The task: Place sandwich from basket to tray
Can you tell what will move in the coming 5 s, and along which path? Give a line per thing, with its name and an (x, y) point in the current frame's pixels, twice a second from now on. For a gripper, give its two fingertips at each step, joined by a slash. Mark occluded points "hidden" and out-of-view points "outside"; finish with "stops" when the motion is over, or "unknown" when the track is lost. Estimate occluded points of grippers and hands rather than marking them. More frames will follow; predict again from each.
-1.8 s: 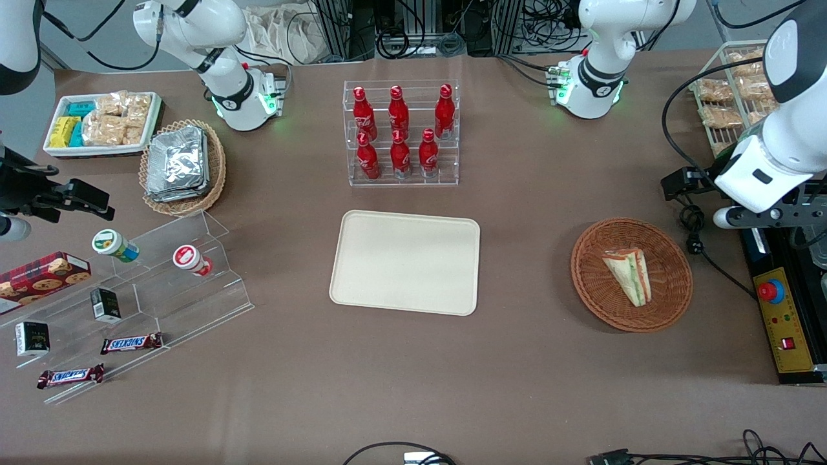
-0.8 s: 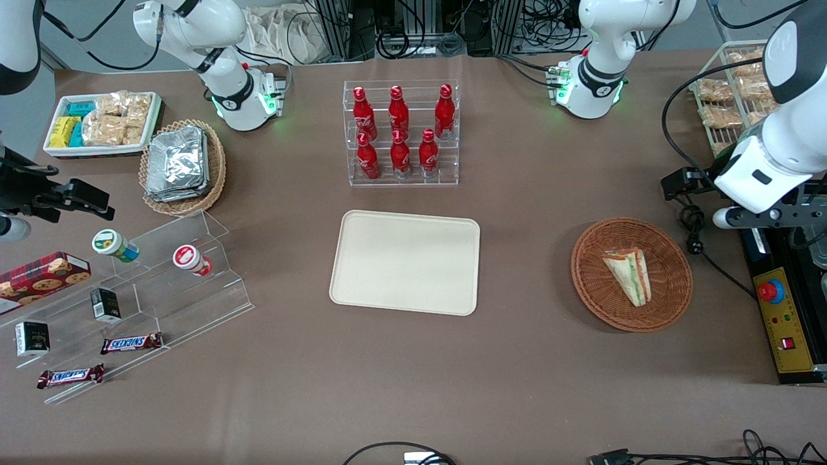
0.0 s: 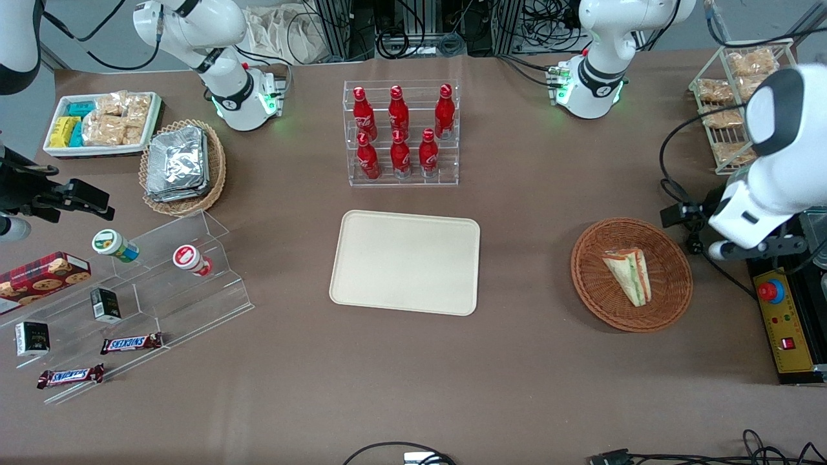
wrapped triangular sandwich: (629, 274) (629, 274) (629, 274) (629, 274) (633, 274) (631, 269) (593, 258) (526, 250) (490, 245) hidden hidden
gripper: (665, 223)/(711, 219) (645, 262)/(683, 255) (624, 277)/(657, 266) (617, 276)/(649, 265) (622, 274)/(639, 268) (632, 268)/(640, 266) (589, 256)/(596, 255) (523, 241)/(530, 242) (472, 235)/(478, 236) (460, 248)/(467, 249) (459, 251)/(465, 252)

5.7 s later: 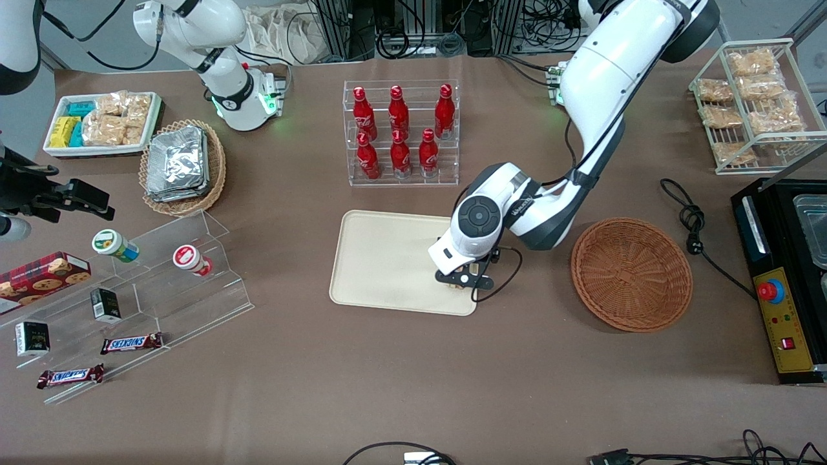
gripper: (449, 254)/(481, 259) (476, 268)/(516, 270) (547, 220)/(597, 219) (626, 202)/(682, 198) (635, 197)/(689, 194) (658, 193)/(713, 190) (682, 188)/(736, 185) stops

